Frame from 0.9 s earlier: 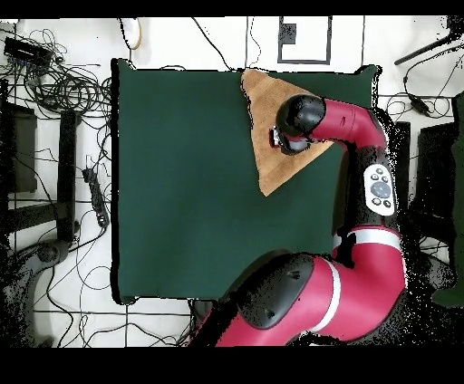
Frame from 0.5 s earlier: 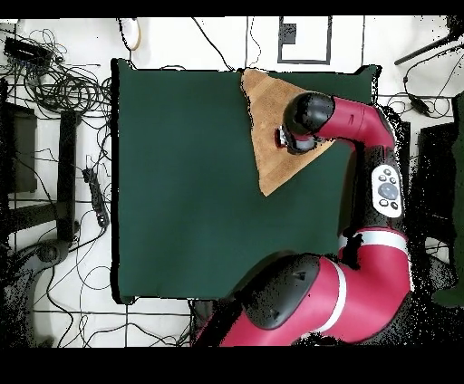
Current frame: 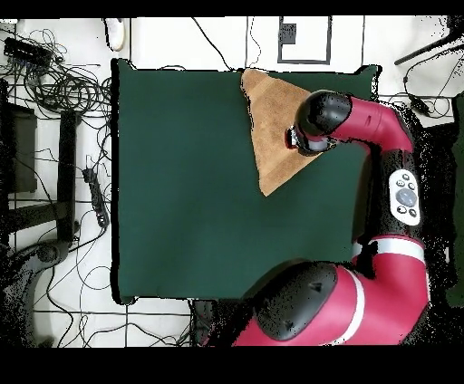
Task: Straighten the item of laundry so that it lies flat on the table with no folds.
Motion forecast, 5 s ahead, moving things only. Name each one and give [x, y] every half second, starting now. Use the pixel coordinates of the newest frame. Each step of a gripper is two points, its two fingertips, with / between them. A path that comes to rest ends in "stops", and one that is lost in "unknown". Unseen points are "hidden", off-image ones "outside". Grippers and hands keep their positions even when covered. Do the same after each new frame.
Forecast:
gripper: [294, 148]/[308, 147] [303, 157]/[317, 157] [298, 160]/[312, 160] [295, 159]/[310, 159] [302, 138]/[317, 138] [295, 142]/[309, 142] [294, 138]/[308, 138] [294, 138]/[308, 138] [293, 138]/[307, 138] [292, 138]/[306, 138] [287, 144]/[301, 144]

